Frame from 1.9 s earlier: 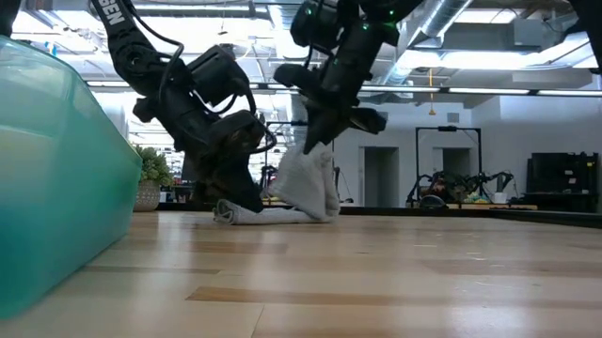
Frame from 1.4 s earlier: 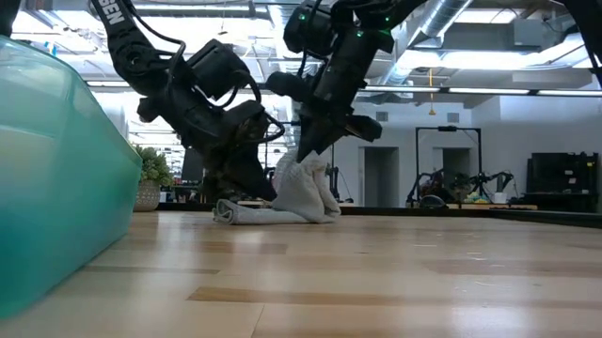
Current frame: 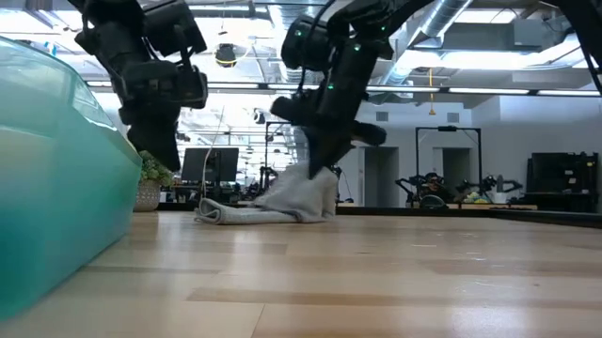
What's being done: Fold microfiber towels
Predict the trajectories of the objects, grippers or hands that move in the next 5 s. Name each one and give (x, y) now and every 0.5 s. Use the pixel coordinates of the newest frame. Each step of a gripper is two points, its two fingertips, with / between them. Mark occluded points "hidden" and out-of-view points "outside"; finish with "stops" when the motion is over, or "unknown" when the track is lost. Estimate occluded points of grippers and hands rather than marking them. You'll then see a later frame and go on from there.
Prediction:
light grey microfiber towel: (285, 201) (292, 202) (289, 207) (286, 211) (286, 211) (285, 211) (284, 209) (292, 205) (308, 202) (321, 202) (332, 205)
robot's left gripper: (178, 169)/(178, 169) (189, 162)/(189, 162) (191, 164)/(191, 164) (186, 140)/(187, 137) (163, 53)/(163, 51) (144, 69)/(144, 68) (148, 74)/(148, 72) (150, 74)/(150, 73) (151, 76)/(151, 74) stops
robot's right gripper: (311, 175)/(314, 176) (337, 177)/(340, 178) (337, 181)/(349, 181) (294, 155)/(309, 163) (238, 160)/(251, 160) (223, 217)/(237, 211) (237, 216)/(238, 216) (268, 172)/(269, 173) (297, 172)/(298, 172) (330, 165)/(331, 165) (351, 197)/(355, 195)

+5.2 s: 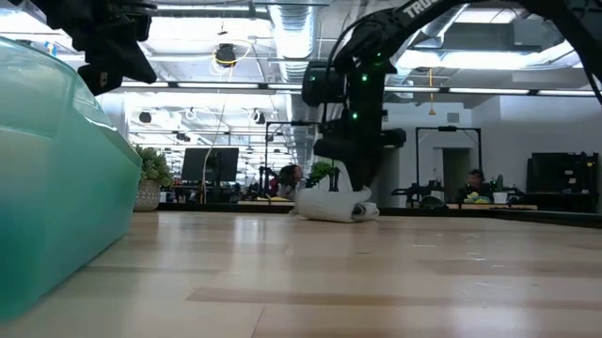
light grey microfiber towel: (336, 206) (335, 206) (337, 204) (339, 203) (301, 163) (199, 67) (130, 50) (84, 87) (69, 105) (83, 116) (105, 126)
translucent teal plastic bin: (55, 174) (55, 174) (55, 174) (55, 174) (55, 174) (55, 174) (55, 174) (55, 174) (62, 175) (98, 181) (130, 186)
robot's right gripper: (359, 194)/(366, 192) (351, 161)/(362, 161) (350, 190)/(355, 190) (369, 223)/(372, 224) (356, 178)/(357, 179) (317, 68)/(321, 72) outside outside outside outside/(96, 138) (172, 57)/(233, 105)

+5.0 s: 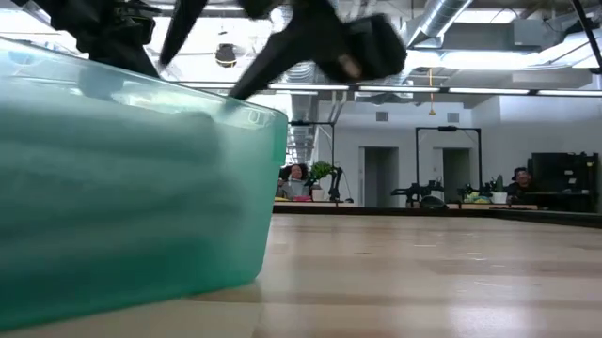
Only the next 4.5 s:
robot's left gripper: (159, 83)/(160, 81) outside outside (151, 12)/(150, 10) (162, 72)/(161, 70) (161, 83)/(161, 81) stops
robot's right gripper: (172, 57)/(233, 105) outside outside outside/(472, 25) (466, 81)/(462, 100) stops

